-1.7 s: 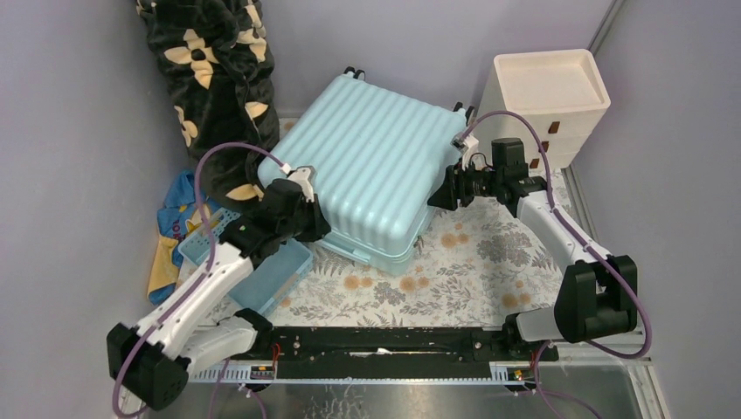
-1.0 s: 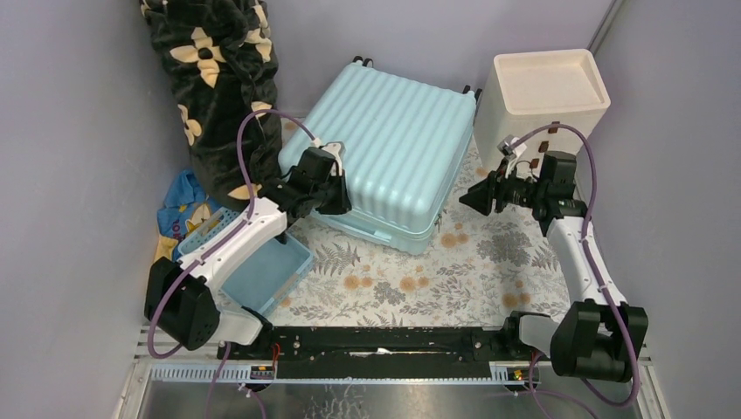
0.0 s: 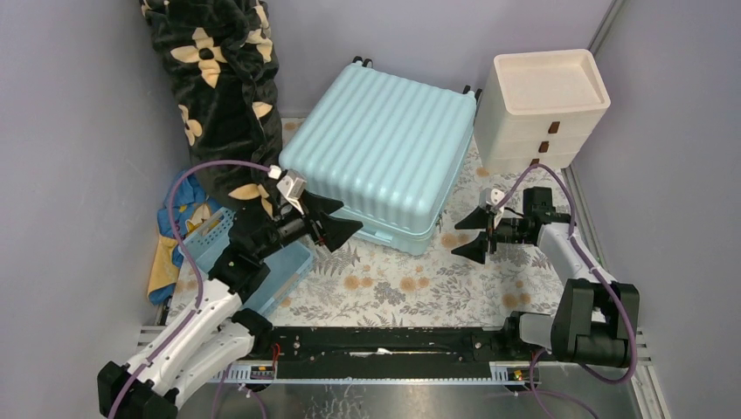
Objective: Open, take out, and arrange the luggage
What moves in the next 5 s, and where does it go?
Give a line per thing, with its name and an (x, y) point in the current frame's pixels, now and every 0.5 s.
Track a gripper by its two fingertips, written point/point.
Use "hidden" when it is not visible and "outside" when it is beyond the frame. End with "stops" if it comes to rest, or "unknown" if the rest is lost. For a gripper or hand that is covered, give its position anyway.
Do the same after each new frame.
robot's left gripper: (346, 205)/(364, 223) (356, 205)/(368, 228) (361, 204)/(371, 226) (362, 205)/(372, 227) (363, 205)/(374, 227) (363, 205)/(374, 227) (362, 204)/(373, 226) (367, 210)/(377, 230) (379, 224)/(389, 237) (381, 236)/(392, 250) (387, 241)/(399, 257)
robot's right gripper: (451, 250)/(454, 227) (441, 249)/(441, 237) (437, 236)/(439, 225) (441, 243)/(441, 231) (438, 235)/(440, 225) (435, 228)/(436, 224) (436, 228)/(437, 226) (436, 232)/(437, 230) (431, 247)/(431, 247) (438, 249)/(438, 242) (436, 246)/(437, 236)

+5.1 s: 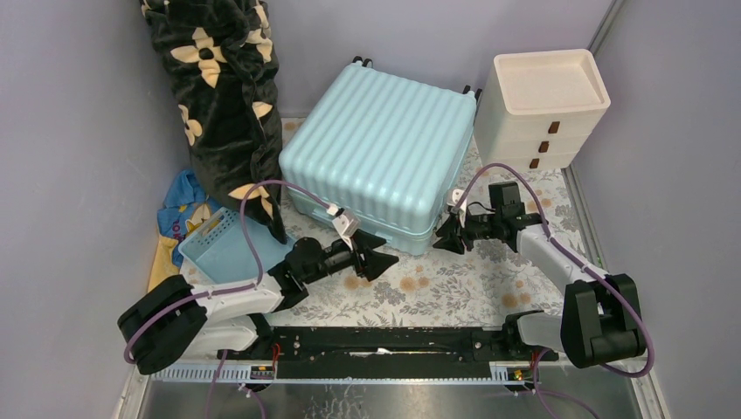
robot's left gripper: (388, 242)/(400, 257) (390, 245)/(402, 260) (397, 248)/(408, 263) (407, 254)/(416, 265) (408, 254)/(418, 262) (410, 254)/(421, 263) (414, 249)/(426, 257) (419, 248)/(431, 254) (418, 246)/(429, 251) stops
robot's right gripper: (433, 245)/(434, 235) (430, 241)/(431, 238) (430, 242)/(430, 241) (427, 248)/(426, 247) (421, 260)/(420, 254) (441, 254)/(441, 239) (439, 251)/(439, 236) (437, 243)/(437, 240) (430, 247)/(430, 246) stops

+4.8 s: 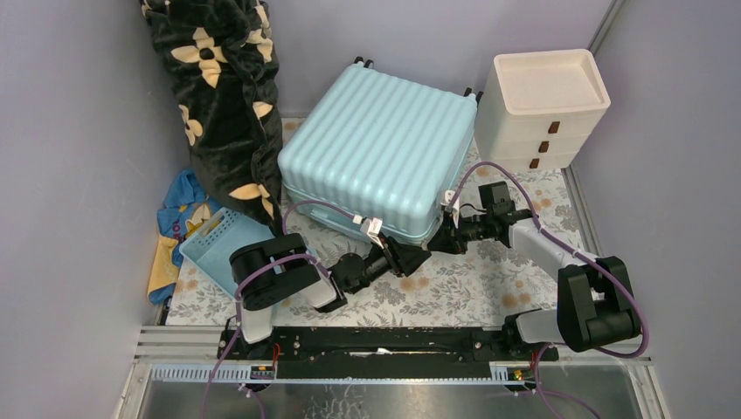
robot's left gripper: (421, 245)/(428, 248) (421, 245)/(426, 247) (424, 245)/(427, 246) (425, 244)/(425, 244) (417, 244)/(417, 244) (415, 244)/(415, 244) (414, 244)/(414, 244) (395, 247)/(395, 247) (389, 255)/(403, 265) (403, 245)/(418, 257) (409, 249)/(422, 259)

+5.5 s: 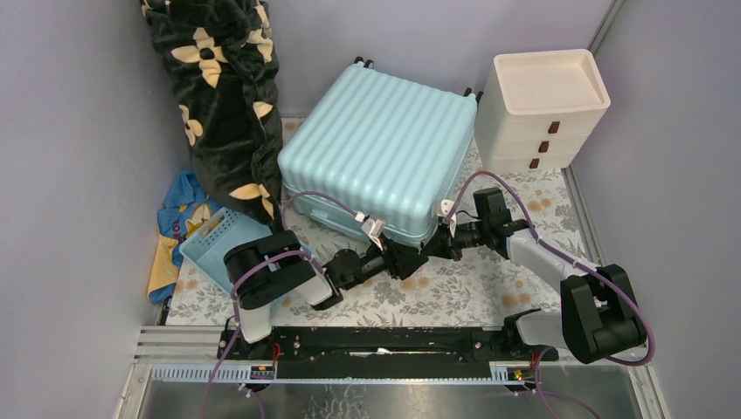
robot's right gripper: (420, 253)/(420, 253) (420, 253)/(420, 253) (433, 245)/(433, 245) (428, 247)/(428, 247) (424, 247)/(424, 247) (421, 250)/(421, 250) (423, 251)/(423, 251) (431, 248)/(431, 248) (444, 233)/(444, 233) (447, 214)/(448, 209) (425, 200)/(431, 172)

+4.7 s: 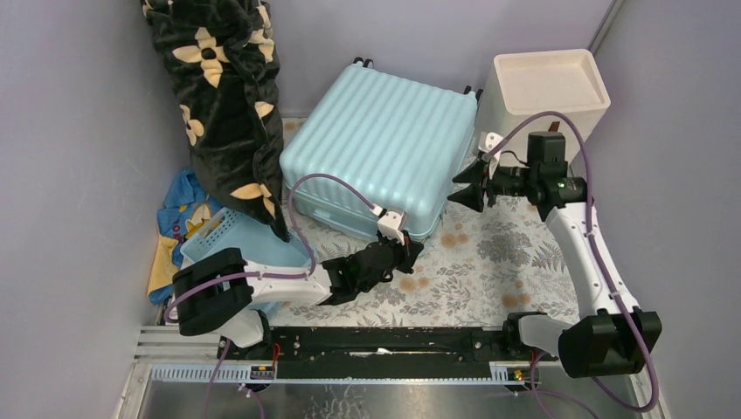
robot's left gripper: (420, 243)/(420, 243) (413, 245)/(413, 245) (410, 246)/(410, 246) (406, 246)/(406, 246) (390, 244)/(390, 244) (382, 254)/(394, 259) (397, 253)/(412, 261) (400, 254)/(413, 257) (409, 249)/(421, 251) stops
robot's right gripper: (447, 198)/(452, 181) (417, 202)/(422, 174) (402, 216)/(407, 181) (397, 213)/(405, 178) (398, 213)/(407, 179) (410, 216)/(418, 181) (441, 240)/(448, 207) (429, 252)/(432, 239) (425, 242)/(425, 241) (422, 245)/(422, 245) (414, 251)/(415, 251)

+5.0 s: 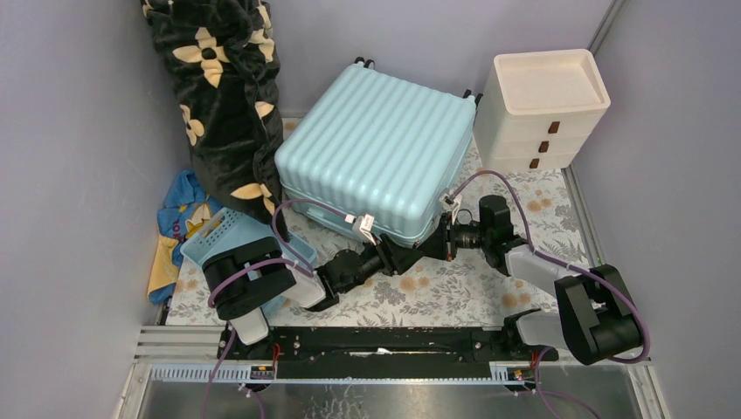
robot's left gripper: (412, 249)/(421, 249) (417, 247)/(422, 248) (422, 246)/(423, 246) (421, 247)/(421, 247) (419, 247)/(420, 247) (405, 248)/(405, 248) (398, 252)/(405, 253) (362, 173)/(387, 181) (328, 187)/(356, 188) (326, 183)/(353, 183) (321, 183)/(349, 181)
robot's right gripper: (414, 251)/(415, 251) (416, 252)/(416, 252) (422, 249)/(422, 249) (435, 244)/(435, 243) (439, 214)/(439, 207) (408, 202)/(408, 173) (403, 210)/(405, 177) (451, 180)/(468, 152) (472, 119)/(494, 117) (461, 86)/(485, 96) (462, 77)/(486, 91)

